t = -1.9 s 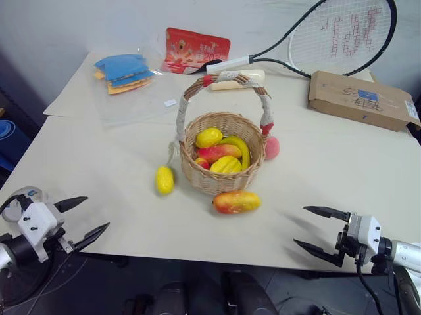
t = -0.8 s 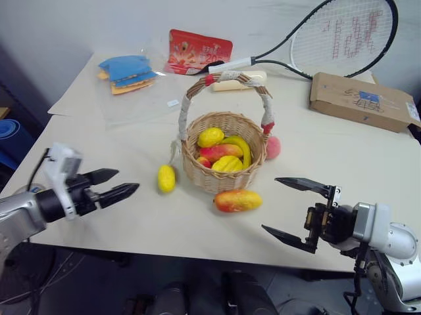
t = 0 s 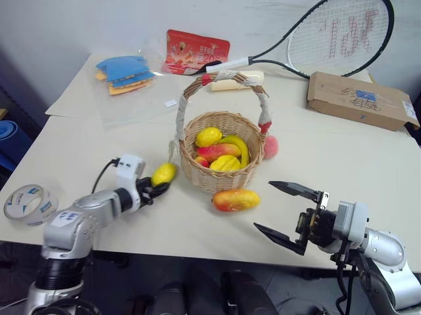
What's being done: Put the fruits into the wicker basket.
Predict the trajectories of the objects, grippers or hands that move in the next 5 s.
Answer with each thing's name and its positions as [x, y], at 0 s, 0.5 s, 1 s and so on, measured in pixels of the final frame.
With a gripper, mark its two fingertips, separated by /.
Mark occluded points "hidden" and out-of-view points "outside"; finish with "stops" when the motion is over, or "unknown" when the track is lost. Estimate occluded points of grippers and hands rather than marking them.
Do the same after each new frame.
yellow lemon: [163, 175] [170, 174] [159, 175] [165, 175] [164, 174] [175, 164] [212, 144] [234, 149] [232, 135] stops
red-yellow mango: [236, 200] [245, 201] [236, 200] [240, 201] [239, 200] [240, 200] [244, 201] [238, 200] [236, 199] [236, 199] [248, 185]
pink peach: [268, 146] [280, 150] [268, 147] [274, 148] [272, 148] [273, 148] [279, 149] [272, 147] stops
wicker basket: [222, 144] [235, 145] [223, 143] [229, 144] [226, 144] [228, 144] [235, 144] [226, 143] [222, 142] stops
left gripper: [160, 176]/[170, 184] [191, 150]/[197, 165] [139, 162]/[154, 186] [86, 180]/[109, 191] [147, 160]/[164, 165] [172, 163]/[182, 170] [207, 137]/[214, 158] [227, 125]/[238, 154] [162, 178]/[161, 215] [162, 189]/[165, 225] [160, 175]/[167, 211]
right gripper: [268, 182]/[253, 222] [291, 165]/[268, 194] [286, 172]/[266, 205] [265, 189]/[252, 229] [268, 195]/[255, 233] [270, 188]/[255, 225] [275, 177]/[255, 212] [287, 166]/[263, 197] [307, 192]/[297, 224] [242, 186]/[241, 212] [257, 177]/[252, 199]

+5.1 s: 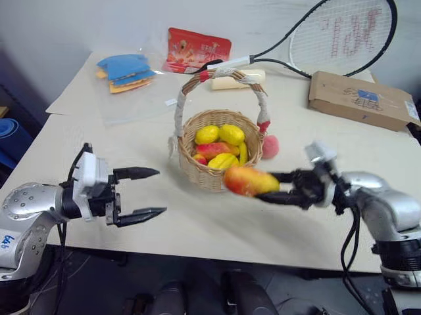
yellow lemon: [232, 135] [235, 131] [235, 130] [230, 130] [225, 130] [223, 130] [222, 130] [221, 129] [219, 128] [248, 127] [310, 126]
red-yellow mango: [251, 182] [216, 136] [213, 140] [211, 143] [209, 146] [208, 146] [206, 146] [201, 143] [196, 140] [222, 134] [280, 120]
pink peach: [268, 146] [273, 145] [274, 144] [270, 144] [266, 144] [273, 140] [279, 137] [250, 141] [222, 146] [241, 144] [295, 137]
wicker basket: [221, 141] [227, 138] [227, 140] [222, 140] [217, 140] [216, 140] [214, 140] [212, 139] [210, 139] [237, 135] [295, 125]
left gripper: [160, 172]/[167, 209] [165, 154]/[179, 187] [166, 151]/[181, 183] [167, 150]/[181, 182] [169, 149]/[182, 182] [165, 150]/[178, 183] [159, 152]/[172, 186] [162, 152]/[176, 186] [165, 152]/[180, 186] [172, 152]/[186, 185] [183, 152]/[194, 184]
right gripper: [260, 175]/[254, 196] [243, 129]/[229, 150] [251, 126]/[239, 149] [256, 130]/[246, 152] [260, 134]/[252, 154] [271, 132]/[263, 151] [284, 125]/[275, 145] [272, 115]/[262, 136] [260, 104]/[249, 127] [269, 117]/[264, 128] [336, 121]/[331, 127]

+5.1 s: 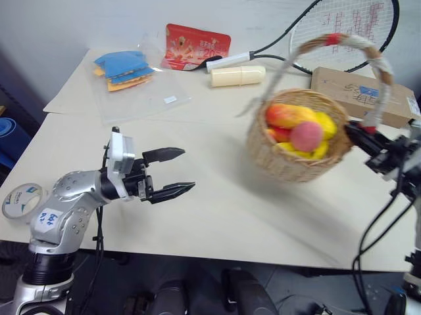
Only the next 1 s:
yellow lemon: [322, 125] [386, 152] [382, 151]
red-yellow mango: [291, 117] [361, 133] [356, 131]
pink peach: [306, 136] [367, 152] [361, 151]
wicker basket: [307, 123] [365, 142] [361, 141]
left gripper: [185, 152]/[195, 184] [201, 152]/[207, 186] [180, 175]/[186, 207]
right gripper: [350, 122]/[344, 127] [403, 152]/[396, 154] [416, 175]/[386, 197]

